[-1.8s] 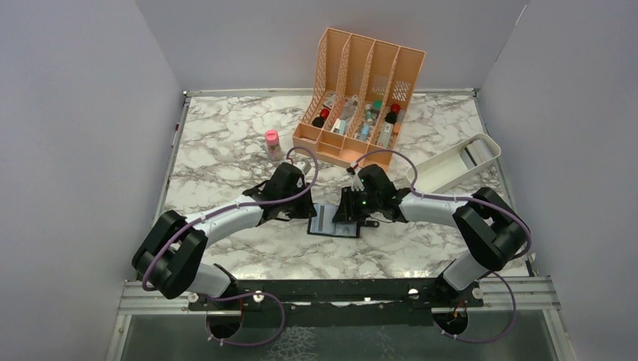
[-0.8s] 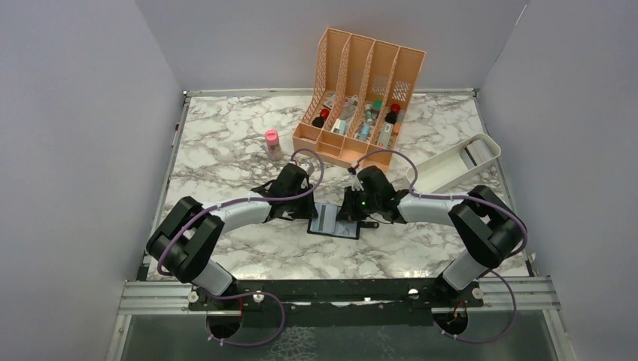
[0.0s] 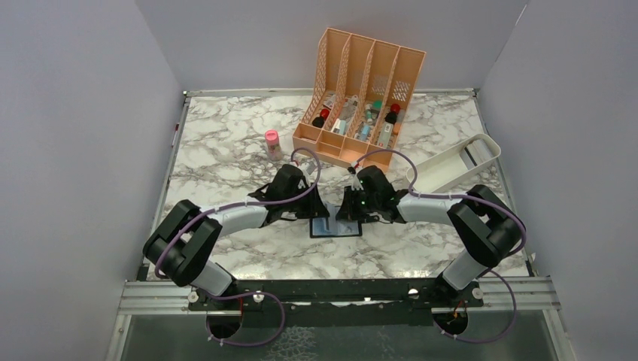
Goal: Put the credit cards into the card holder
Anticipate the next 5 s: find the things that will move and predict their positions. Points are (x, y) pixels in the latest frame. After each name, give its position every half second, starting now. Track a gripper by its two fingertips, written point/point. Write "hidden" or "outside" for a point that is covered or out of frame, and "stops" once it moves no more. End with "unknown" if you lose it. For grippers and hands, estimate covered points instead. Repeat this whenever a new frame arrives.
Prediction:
robot's left gripper: (326, 214)/(329, 214) (332, 208)/(336, 207) (325, 210)/(332, 210) (315, 213)/(316, 213) (313, 218)/(313, 218) (315, 217)/(316, 217) stops

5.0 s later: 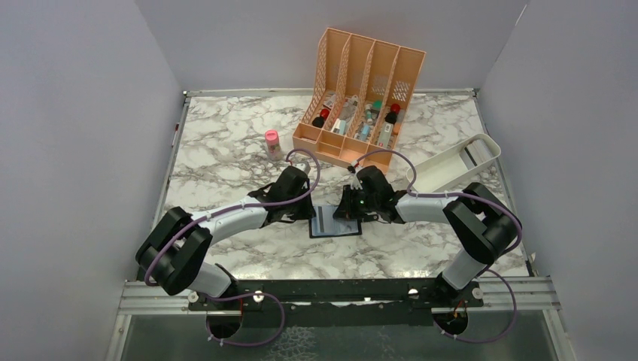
grey credit card with dark stripe: (324, 220) (324, 220) (325, 219) (333, 216) (345, 220) stops
robot's left gripper: (314, 214)/(315, 214) (313, 214)/(314, 214) (316, 215)/(317, 215) (326, 213)/(328, 213) (341, 213)/(343, 213) (339, 209)/(346, 210) (321, 184)/(344, 192) stops
robot's right gripper: (334, 216)/(335, 216) (334, 216)/(335, 216) (334, 216)/(335, 216) (338, 214)/(343, 214) (373, 168)/(384, 168) (436, 132)/(452, 132) (462, 142)/(477, 140) (463, 154)/(477, 149) (470, 153)/(478, 150) (473, 149)/(476, 148) (465, 145)/(465, 145)

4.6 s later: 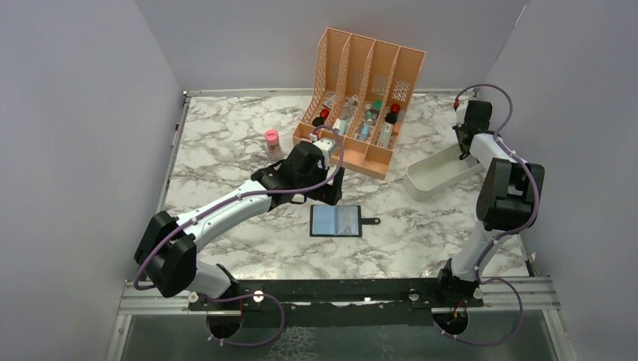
grey credit card with dark stripe: hidden hidden (446, 145) (390, 179) (354, 208) (344, 218) (342, 218) stops
robot's left gripper: (315, 185)/(341, 195) (316, 187)/(341, 197) (317, 194)/(336, 200) (320, 210)/(322, 210) (314, 218)/(314, 218) (313, 221)/(313, 221) stops
robot's right gripper: (473, 148)/(475, 147) (462, 145)/(462, 145) (446, 126)/(446, 126) (393, 161)/(393, 161) (356, 205)/(356, 205) (347, 211)/(347, 211) (347, 214)/(347, 214) (345, 213)/(345, 213) stops

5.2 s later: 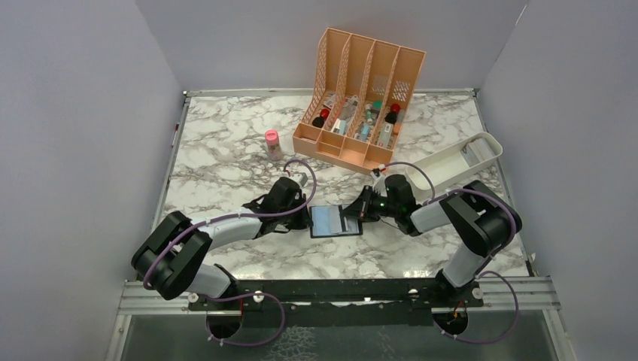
robot's left gripper: (312, 223)/(312, 223) (312, 223)/(312, 223) (312, 223)/(312, 223) (312, 223)/(312, 223) (311, 225)/(312, 225) (313, 220)/(313, 220) (313, 221)/(313, 221) (317, 218)/(317, 218) (327, 213)/(328, 213) (340, 213)/(341, 213) (337, 208)/(342, 209)
robot's right gripper: (341, 213)/(341, 213) (344, 214)/(349, 215) (337, 218)/(342, 218) (332, 219)/(337, 220) (332, 222)/(334, 222) (332, 223)/(333, 223) (332, 223)/(333, 223) (332, 223)/(333, 223) (337, 211)/(343, 211) (360, 165)/(370, 163) (408, 144)/(421, 144)

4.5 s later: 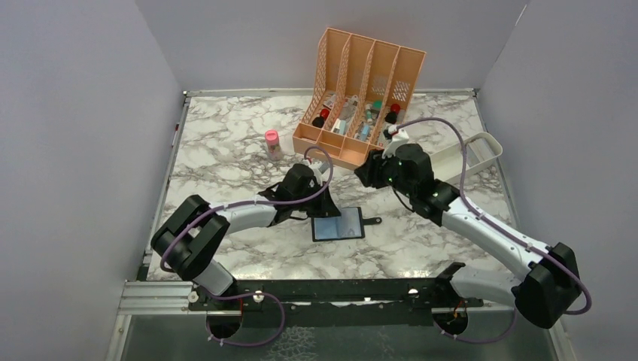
light grey patterned credit card: (476, 153) hidden hidden hidden hidden hidden hidden hidden hidden hidden (374, 178)
robot's left gripper: (339, 213)/(340, 213) (339, 210)/(342, 210) (311, 187)/(336, 194) (302, 188)/(327, 200) (298, 187)/(322, 200) (297, 187)/(322, 200) (297, 187)/(321, 200) (296, 186)/(321, 199) (293, 184)/(318, 196) (298, 188)/(312, 192) (317, 209)/(317, 209)
robot's right gripper: (357, 169)/(367, 167) (403, 145)/(416, 145) (451, 139)/(465, 139) (466, 146)/(480, 143) (471, 152)/(486, 149) (472, 155)/(483, 152) (476, 150)/(484, 148) (475, 146)/(475, 146) (459, 145)/(459, 145) (436, 132)/(436, 132) (382, 166)/(382, 166)

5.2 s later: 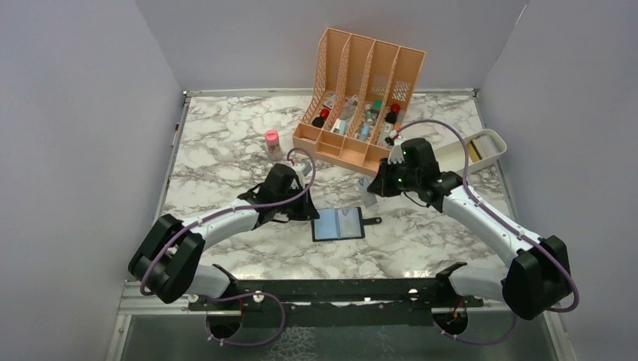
light grey patterned credit card: (367, 192) (349, 219) (348, 223) (346, 223) (345, 222) (343, 219) (342, 217) stops
robot's right gripper: (369, 189)/(369, 189) (353, 214)/(353, 214) (350, 220)/(350, 220) (348, 220)/(348, 220) (346, 220)/(346, 220) (344, 216)/(344, 216) stops

